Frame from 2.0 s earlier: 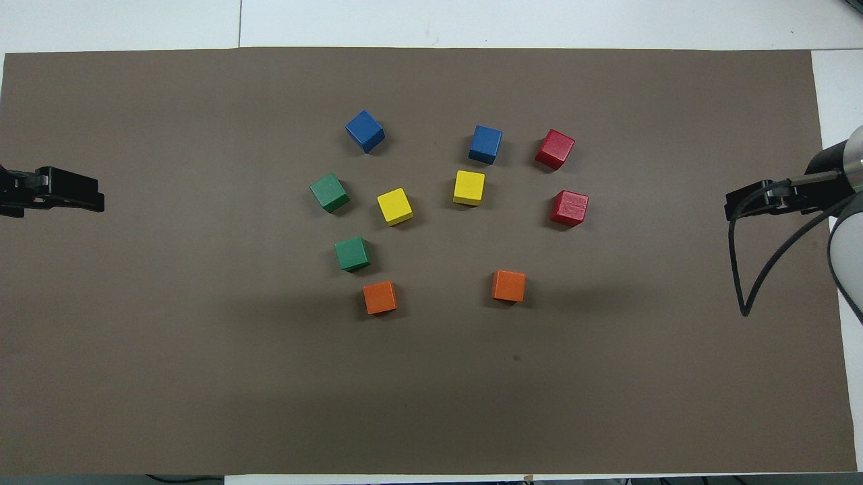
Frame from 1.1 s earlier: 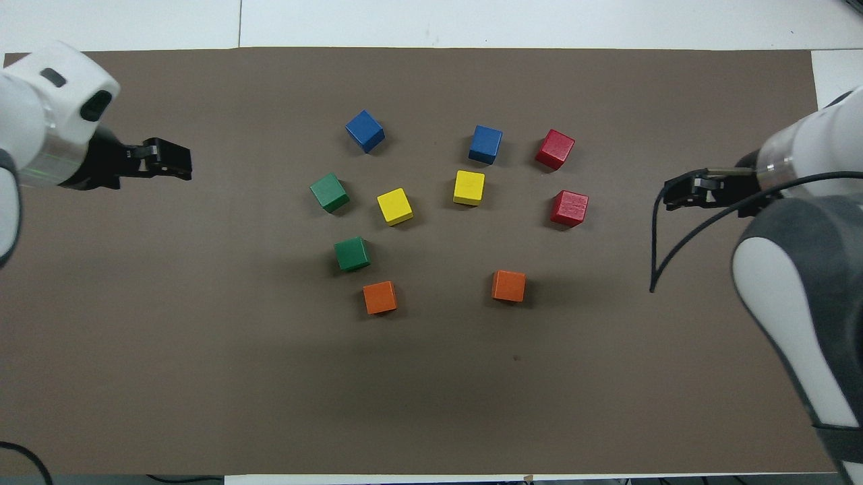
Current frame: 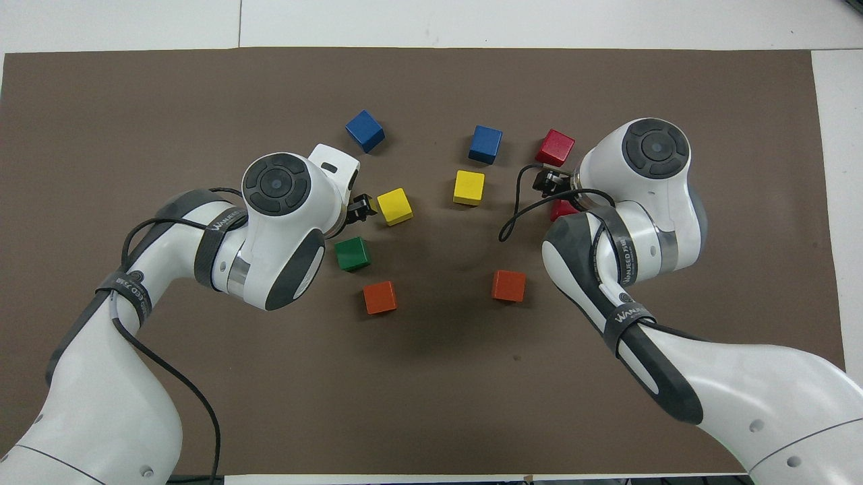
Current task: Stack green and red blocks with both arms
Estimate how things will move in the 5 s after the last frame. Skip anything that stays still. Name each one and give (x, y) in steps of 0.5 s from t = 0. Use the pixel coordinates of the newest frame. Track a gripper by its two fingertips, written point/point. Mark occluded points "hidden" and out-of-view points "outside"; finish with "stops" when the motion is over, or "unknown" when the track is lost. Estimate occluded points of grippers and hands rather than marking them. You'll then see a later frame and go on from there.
green block: (353, 253) (353, 253) (353, 253) (332, 252) (215, 221) (162, 222) (171, 228) (171, 228) (171, 228) (171, 228) hidden
red block: (569, 207) (569, 207) (581, 210) (687, 218) (710, 231) stops
robot's left gripper: (359, 214)/(313, 230) (360, 223)/(317, 242) (369, 235)/(329, 252) (359, 246)/(334, 256) (212, 207)/(182, 211) (185, 217)/(157, 216) (191, 220)/(155, 220) (238, 140)/(188, 158) (333, 149)/(291, 175) (336, 165)/(295, 189) (347, 175)/(310, 201)
robot's right gripper: (592, 211)/(547, 193) (582, 216)/(552, 204) (593, 215)/(567, 207) (708, 222)/(679, 220) (722, 234)/(694, 232) (731, 233)/(692, 231) (731, 194)/(677, 192) (643, 159)/(592, 145) (588, 141)/(542, 125) (578, 150)/(536, 134) (568, 152)/(543, 143)

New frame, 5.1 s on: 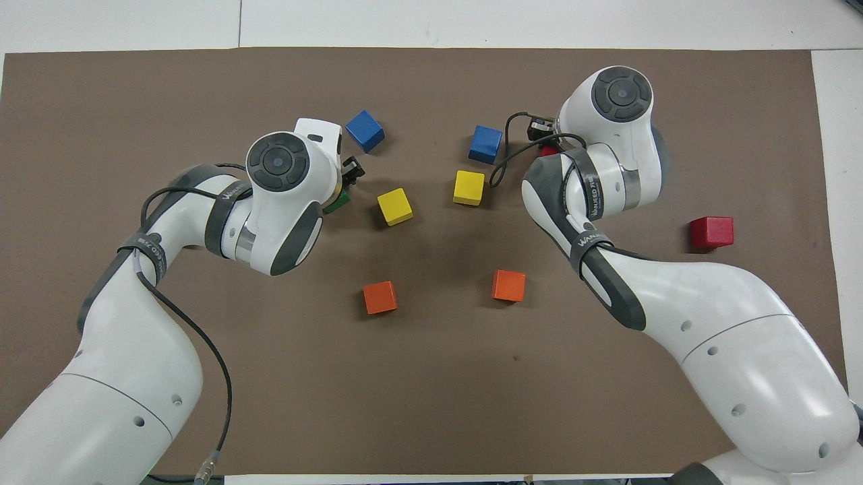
green block: (332, 194) (290, 187) (161, 198) (151, 211) (155, 217) stops
red block: (554, 148) (656, 173) (720, 217) (725, 226) stops
robot's left gripper: (348, 177)/(313, 202) (327, 184)/(304, 198) (177, 196)/(144, 199) (166, 213)/(137, 210) (173, 223)/(145, 219) (172, 223)/(144, 218) (182, 228)/(134, 220) (142, 198)/(86, 190) (106, 208)/(35, 212) (100, 218)/(29, 222) (114, 216)/(43, 218)
robot's right gripper: (568, 152)/(543, 143) (651, 155)/(621, 152) (742, 214)/(711, 212) (733, 217)/(704, 215) (741, 218)/(701, 214) (750, 213)/(700, 209) (774, 207)/(714, 208) (788, 226)/(723, 230) (789, 207)/(722, 212) (797, 205)/(729, 209) (798, 206)/(729, 210)

